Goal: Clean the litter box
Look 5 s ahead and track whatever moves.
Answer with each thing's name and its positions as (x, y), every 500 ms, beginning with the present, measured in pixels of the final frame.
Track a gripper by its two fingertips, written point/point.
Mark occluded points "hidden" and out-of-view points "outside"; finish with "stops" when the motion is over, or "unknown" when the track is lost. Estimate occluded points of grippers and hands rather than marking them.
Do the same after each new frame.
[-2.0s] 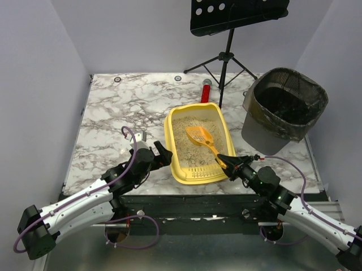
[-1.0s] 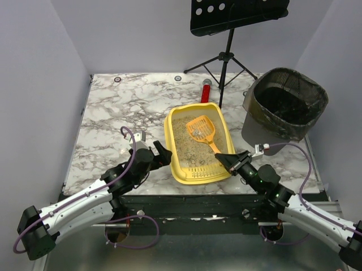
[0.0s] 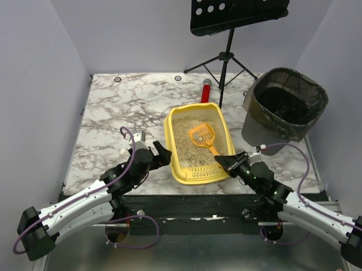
orange slotted scoop: (205, 140) (206, 138) (203, 135) (205, 128) (211, 119) (225, 108) (253, 96) (275, 90) (276, 93) (276, 95) (286, 89)
grey litter clump: (197, 137) (196, 133) (193, 130) (195, 123) (202, 113) (217, 102) (245, 89) (268, 82) hidden hidden hidden
robot's left gripper: (154, 156)/(170, 152) (154, 156)/(171, 153) (154, 156)/(171, 152) (155, 156)/(171, 152) (158, 157)/(174, 153) (159, 157)/(175, 154) (160, 157)/(176, 154) (160, 158)/(176, 155) (159, 158)/(176, 156) (158, 153)/(175, 150) (163, 126)/(183, 128)
robot's right gripper: (216, 157)/(216, 158) (216, 155)/(217, 156) (214, 154)/(215, 155) (213, 152)/(213, 153) (220, 140)/(220, 141) (229, 130)/(230, 131) (249, 114)/(250, 116) (283, 109)/(284, 111) (281, 110)/(284, 111) (270, 116)/(273, 116) (289, 114)/(292, 114)

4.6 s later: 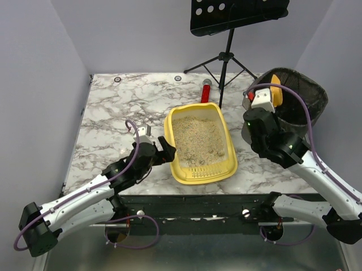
orange slotted scoop: (276, 96) (288, 88) (290, 83) (257, 92) (240, 101) (224, 119) (218, 134) (218, 134) hidden hidden hidden
grey litter clump: (221, 154) (221, 154) (221, 154) (221, 153) (223, 148) (215, 136) (207, 130) (203, 131) hidden hidden hidden
robot's left gripper: (158, 151)/(175, 149) (167, 118)/(187, 121) (190, 101)/(200, 116) (191, 107)/(194, 114) (178, 118)/(180, 120) (164, 126)/(166, 127) (160, 135)/(162, 135) (158, 142)/(161, 142) stops
robot's right gripper: (272, 117)/(275, 116) (293, 112)/(296, 112) (288, 114)/(290, 114) (264, 123)/(266, 123) (251, 127)/(253, 127) (231, 143)/(233, 143) (226, 141)/(228, 141) (225, 139)/(228, 139) (213, 136)/(215, 135) (210, 137)/(212, 136) (201, 139)/(203, 138)

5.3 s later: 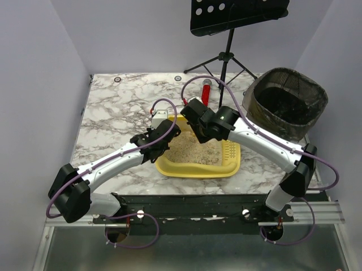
yellow litter box: (197, 147) (198, 148) (198, 149) (197, 150) (197, 148) (196, 144) (196, 141) stops
orange slotted scoop: hidden hidden (222, 138) (216, 143) (202, 141) (188, 138) (184, 137) (184, 130) (187, 128) (189, 128) (195, 128)
robot's left gripper: (160, 142)/(162, 142) (160, 140)/(162, 140) (159, 136)/(161, 136) (157, 137)/(159, 137) (158, 135)/(160, 136) (158, 130)/(160, 131) stops
robot's right gripper: (202, 137)/(204, 136) (221, 143)/(223, 142) (227, 145)/(229, 145) (222, 146)/(224, 146) (209, 143)/(211, 144) (191, 145)/(193, 146) (191, 149)/(192, 149) (193, 143)/(194, 143) (196, 144)/(197, 145) (201, 146)/(202, 146) (206, 151)/(206, 151)

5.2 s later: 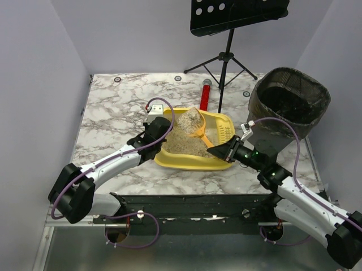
yellow litter box: (195, 139) (195, 139) (195, 139) (194, 139) (192, 140) (192, 140) (192, 140) (191, 141) (191, 141) (192, 144) (192, 147)
orange slotted scoop: (197, 128) (203, 130) (205, 130) (206, 128) (206, 132) (205, 135) (204, 138) (201, 140) (196, 141) (199, 138) (205, 134)
grey litter clump: hidden hidden hidden hidden (209, 126) (208, 130) (205, 133) (202, 135) (197, 135) (200, 131) (206, 127)
grey litter clump: hidden hidden hidden hidden (201, 133) (201, 135) (199, 138) (195, 140) (191, 139) (194, 136) (200, 132)
robot's left gripper: (156, 130)/(158, 130) (156, 130)/(158, 130) (156, 130)/(158, 130) (156, 131)/(158, 131) (153, 133)/(156, 133) (153, 133)/(156, 133) (153, 133)/(156, 133) (153, 134)/(155, 134) (154, 129)/(157, 129) (165, 117)/(167, 118) (173, 114)/(174, 116)
robot's right gripper: (208, 149)/(209, 149) (213, 152)/(214, 153) (214, 154)/(215, 154) (215, 152)/(215, 153) (215, 155)/(215, 156) (215, 159)/(215, 159) (212, 160)/(212, 161) (211, 160)/(211, 161) (209, 161)/(209, 162) (215, 158)/(215, 158) (215, 157)/(216, 158)

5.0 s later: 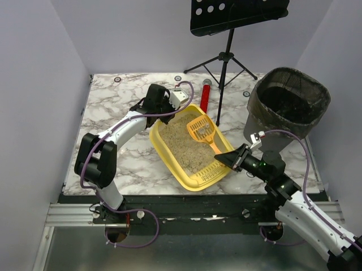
yellow litter box: (192, 147) (195, 145) (199, 139) (199, 139) (199, 139) (199, 139) (199, 139) (199, 139) (199, 139) (198, 140) (195, 142)
orange slotted scoop: (205, 134) (200, 132) (198, 130) (203, 130) (206, 128) (212, 106) (225, 84) (275, 74) (299, 87) (307, 89) (304, 89)
grey litter clump: (206, 126) (200, 123) (198, 121) (204, 121) (208, 120) (214, 99) (230, 77) (281, 69) (296, 85) hidden hidden
grey litter clump: (201, 132) (195, 129) (190, 132) (195, 129) (199, 127) (202, 103) (215, 81) (267, 70) (292, 87) hidden hidden
robot's left gripper: (173, 114)/(174, 116) (180, 110)/(181, 112) (182, 100)/(188, 111) (155, 81)/(174, 88) (150, 116)/(168, 115) (157, 120)/(174, 119) (161, 126)/(179, 126) (162, 127)/(179, 127) (163, 129)/(179, 129) (166, 126)/(175, 128) (168, 123)/(174, 126)
robot's right gripper: (215, 157)/(216, 157) (211, 152)/(212, 152) (210, 149)/(211, 150) (212, 155)/(212, 156) (216, 150)/(216, 150) (218, 128)/(218, 129) (230, 110)/(231, 111) (270, 96)/(271, 98) (285, 110)/(287, 112) (293, 117)/(296, 117) (292, 116)/(294, 116)

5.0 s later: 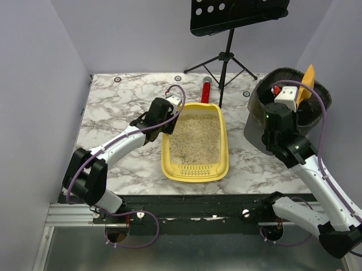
yellow litter box: (195, 142) (193, 144) (193, 145) (193, 145) (193, 145) (193, 145) (192, 145) (190, 145) stops
orange slotted scoop: (304, 89) (311, 89) (316, 88) (308, 87) (257, 88) (211, 108) (200, 123) (197, 123) (196, 124) (197, 127) (201, 134)
robot's left gripper: (168, 123)/(174, 126) (169, 122)/(175, 125) (168, 122)/(174, 125) (168, 123)/(174, 125) (167, 124)/(174, 126) (167, 126)/(172, 127) (164, 128)/(170, 128) (161, 131)/(167, 131) (158, 133)/(164, 133) (156, 134)/(161, 134) (157, 134)/(161, 134)
robot's right gripper: (291, 116)/(294, 116) (295, 117)/(298, 117) (300, 119)/(303, 120) (298, 115)/(300, 116) (259, 119)/(261, 119) (222, 134)/(223, 133) (212, 141)/(214, 142) (209, 139)/(210, 139) (207, 139)/(208, 139) (209, 142)/(210, 142) (215, 150)/(216, 150)

